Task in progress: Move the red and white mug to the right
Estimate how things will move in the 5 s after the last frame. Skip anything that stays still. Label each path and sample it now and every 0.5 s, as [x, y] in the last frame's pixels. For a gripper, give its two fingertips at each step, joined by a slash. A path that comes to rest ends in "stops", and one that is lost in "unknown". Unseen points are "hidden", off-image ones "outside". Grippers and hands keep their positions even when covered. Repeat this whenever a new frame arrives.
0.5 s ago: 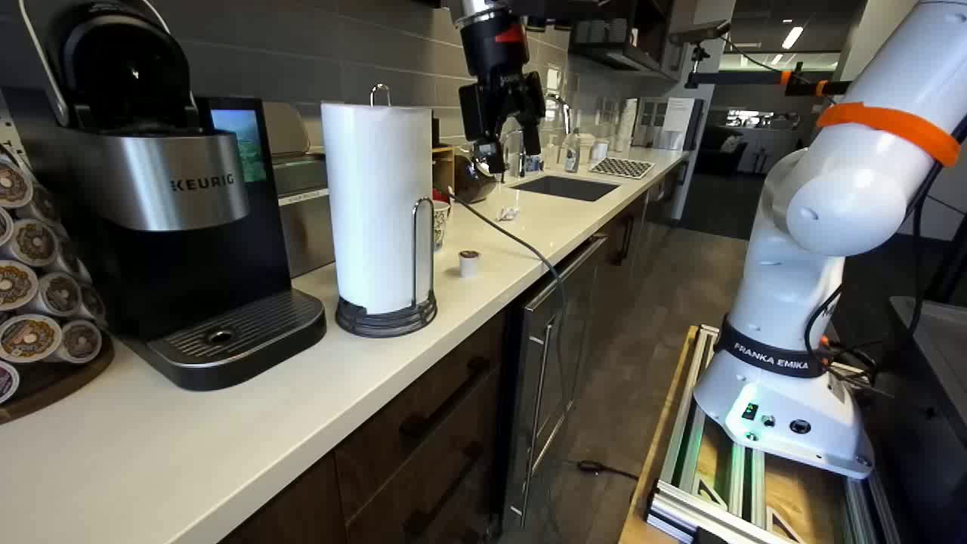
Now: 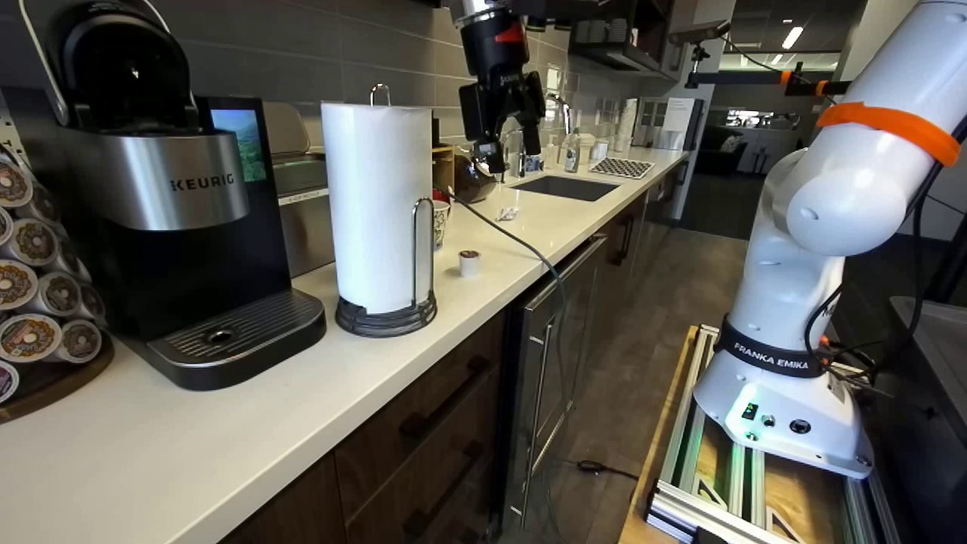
gripper: [532, 155]/[500, 172] [529, 154]/[496, 169] [505, 141]/[480, 142] [484, 145]/[450, 135] [481, 151]/[445, 139] [463, 171]/[426, 155] [440, 192]/[398, 177] [433, 191]/[392, 177] [420, 213]/[378, 201] [410, 227]/[369, 217] [409, 230]/[378, 225]

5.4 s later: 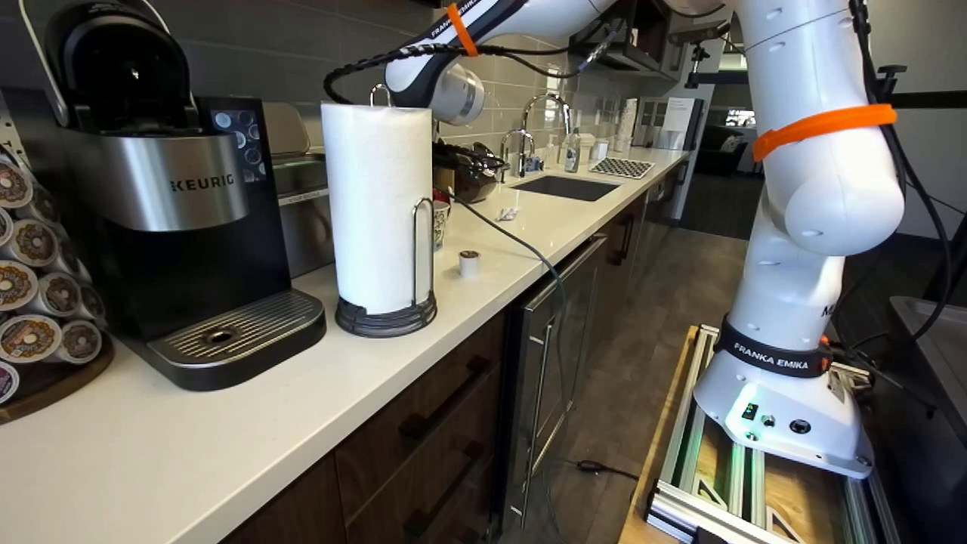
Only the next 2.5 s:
gripper: [403, 237]/[387, 234] [400, 237]/[395, 237] [412, 204]/[408, 203] [433, 150]/[428, 148] [492, 137]/[488, 135] [509, 150]/[504, 148]

